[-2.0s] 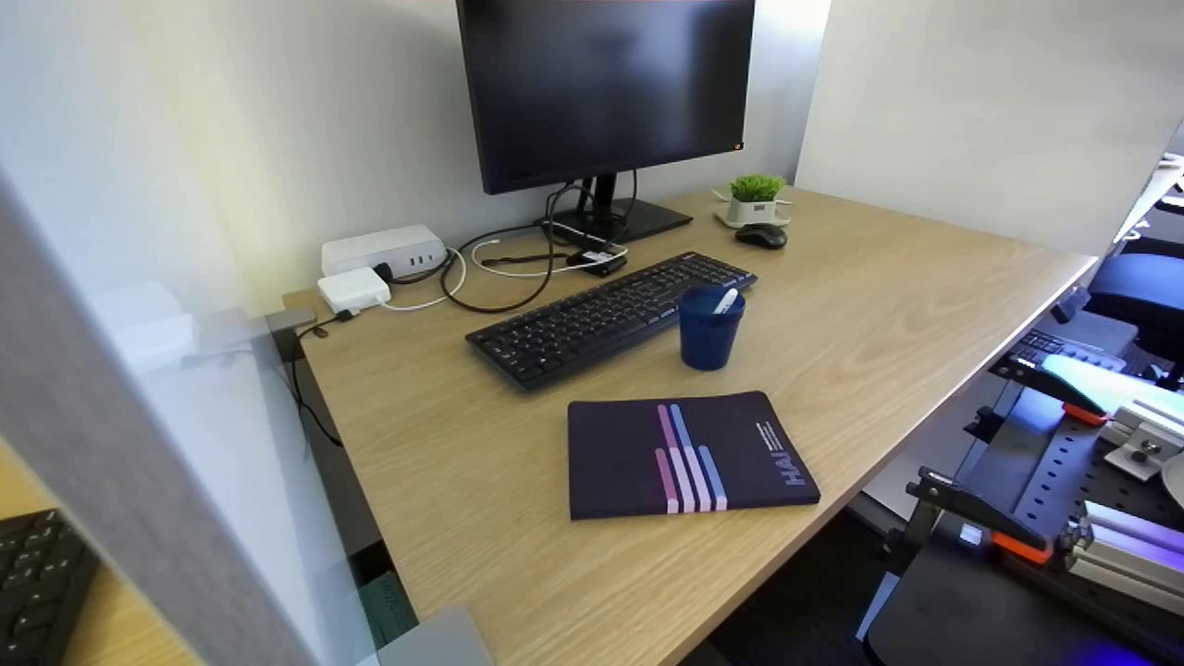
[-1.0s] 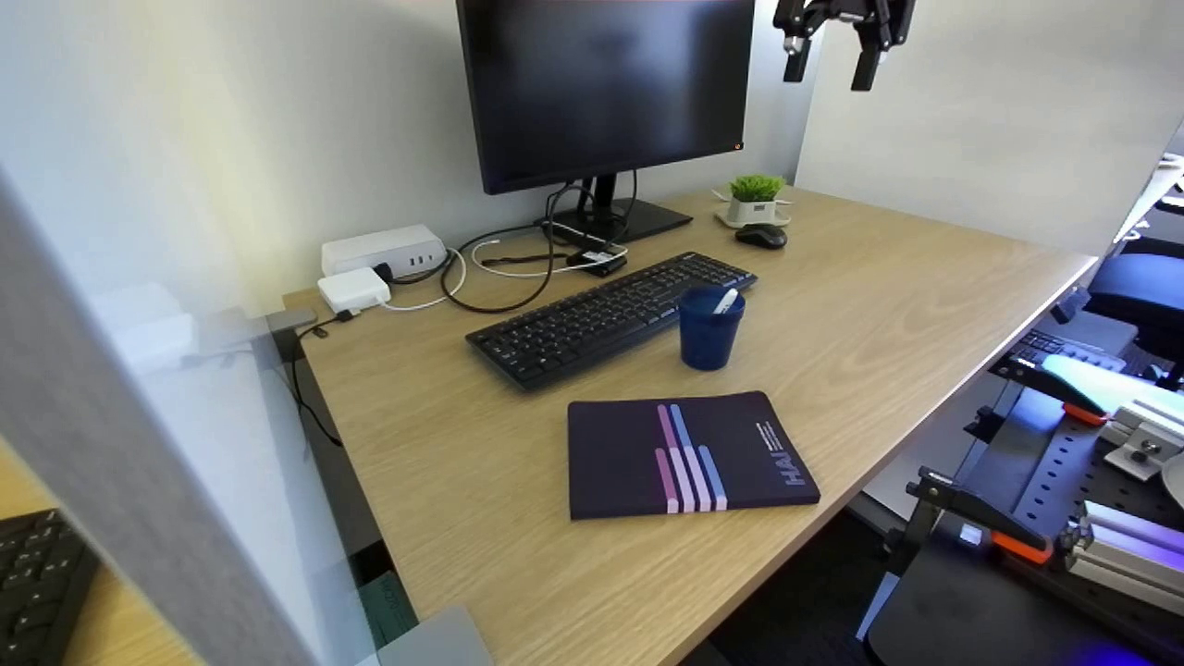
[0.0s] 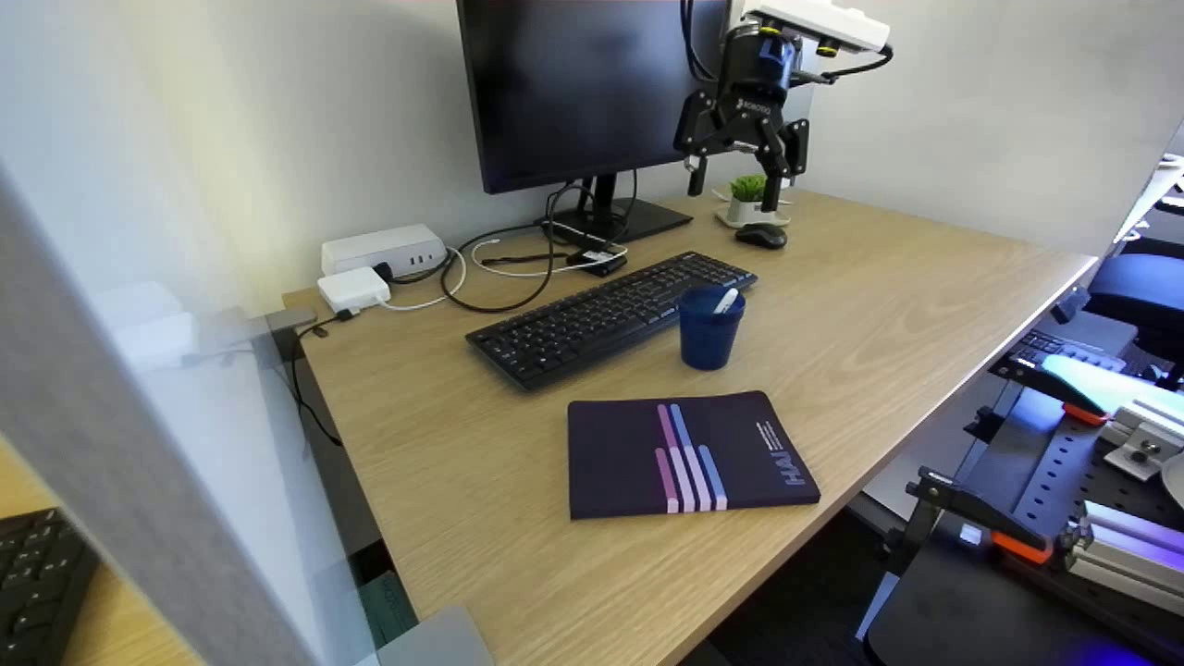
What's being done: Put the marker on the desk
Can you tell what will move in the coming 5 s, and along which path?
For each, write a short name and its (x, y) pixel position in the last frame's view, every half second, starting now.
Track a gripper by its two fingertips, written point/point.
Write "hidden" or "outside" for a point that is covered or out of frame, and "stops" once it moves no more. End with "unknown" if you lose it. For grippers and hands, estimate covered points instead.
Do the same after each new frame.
gripper: (766, 212)/(700, 197) (761, 246)/(691, 233) (767, 247)/(694, 235) (780, 273)/(703, 263) (783, 286)/(705, 278) (788, 301)/(710, 295) (793, 309)/(716, 306) (800, 313)/(726, 314) (779, 322)/(706, 324) (755, 332)/(715, 334) (741, 336)/(734, 336)

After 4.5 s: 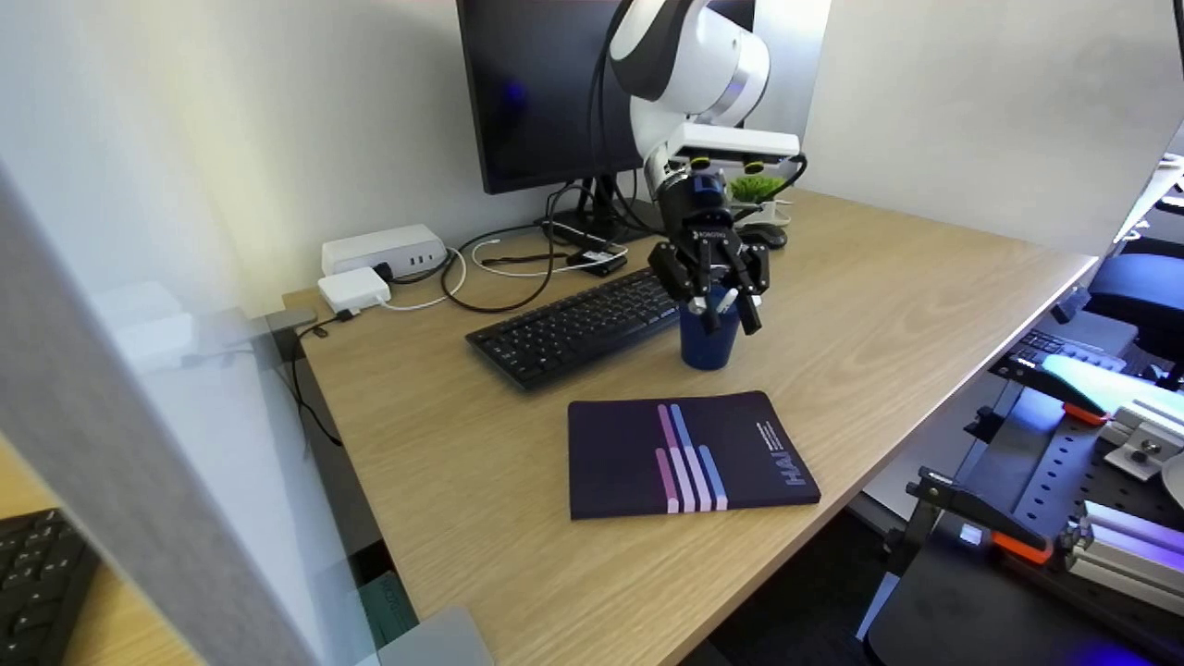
white marker with black cap: (712, 320) (702, 320) (694, 292) (704, 247) (725, 194) (780, 111) (886, 115) (914, 173) (895, 220) (853, 269) (827, 273)
blue plastic cup: (710, 327) (690, 329) (682, 317) (692, 311) stops
gripper: (754, 333)/(717, 335) (741, 335)/(734, 336) (732, 308)/(724, 308) (738, 266)/(731, 266) (772, 201)/(764, 201) (831, 120)/(825, 120) (929, 140)/(922, 141) (962, 209)/(954, 210) (920, 257)/(912, 258) (870, 306)/(863, 306) (841, 310)/(835, 310)

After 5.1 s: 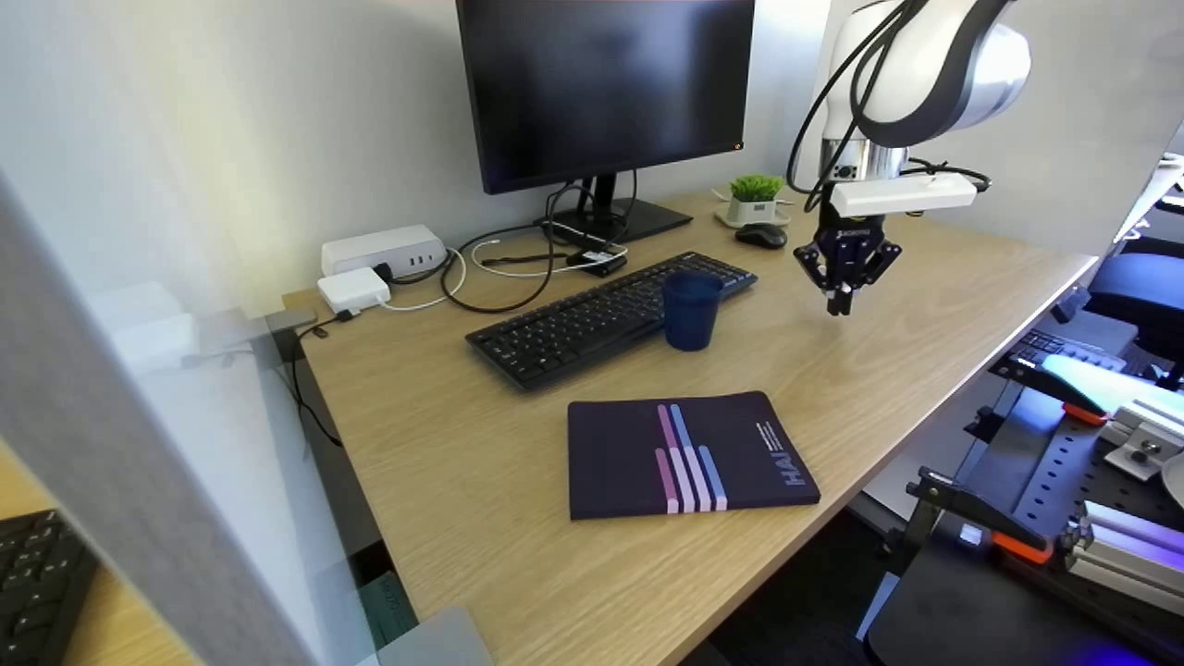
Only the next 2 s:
white marker with black cap: (823, 274) (805, 269) (803, 257) (815, 276) (827, 295)
gripper: (841, 311)/(834, 312) (817, 305)/(811, 306) (822, 295)/(817, 296) (842, 304)/(838, 304) (854, 303)/(833, 306)

